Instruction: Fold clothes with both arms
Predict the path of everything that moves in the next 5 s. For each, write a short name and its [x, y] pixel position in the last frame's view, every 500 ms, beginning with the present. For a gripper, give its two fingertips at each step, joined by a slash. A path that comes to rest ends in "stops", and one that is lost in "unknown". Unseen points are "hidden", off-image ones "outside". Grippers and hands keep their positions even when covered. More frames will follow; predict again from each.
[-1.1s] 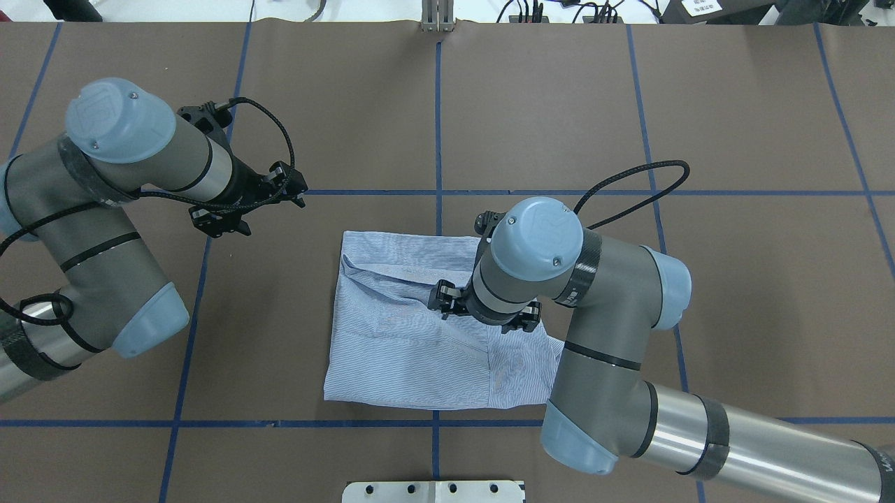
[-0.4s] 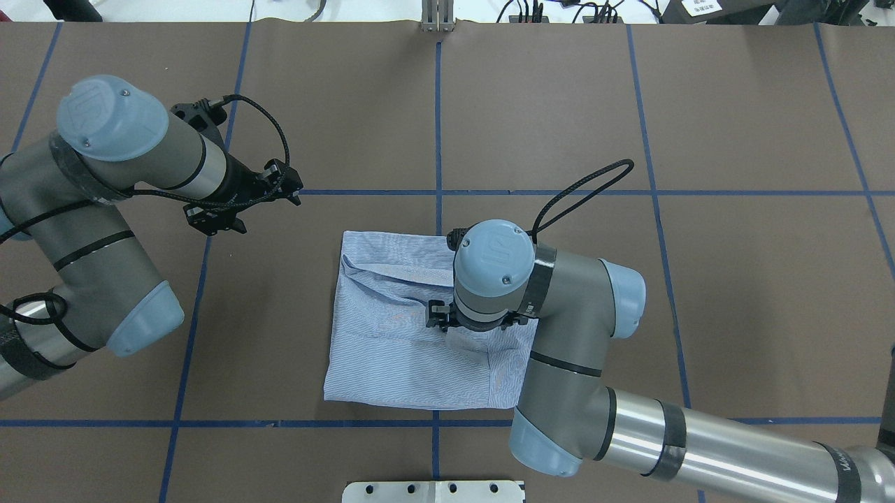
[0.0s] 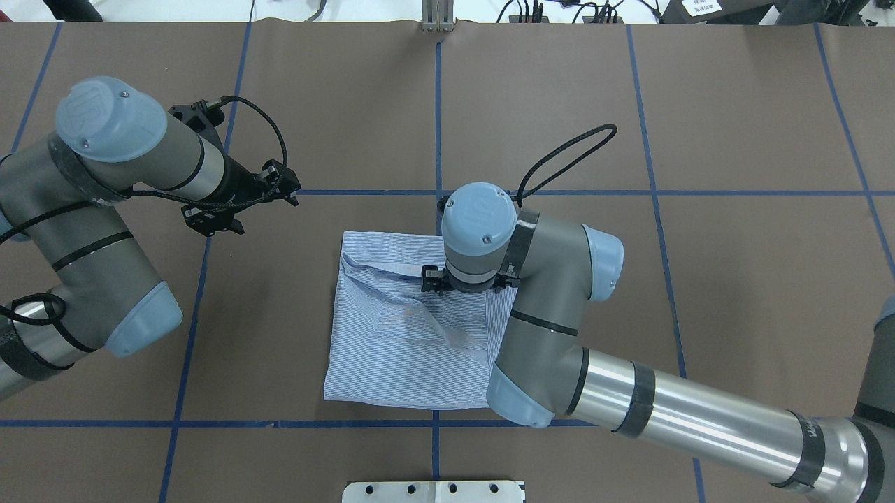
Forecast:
robot's left gripper: [244, 227]/[293, 202] [243, 226]/[292, 201] [219, 208]/[269, 186] [81, 116]/[140, 115] outside outside outside outside outside outside outside
robot's right gripper: [443, 291]/[494, 289] [441, 220]/[491, 221] [459, 174]/[511, 178] [584, 95]/[640, 93] [778, 80]/[831, 72] outside outside outside outside outside outside

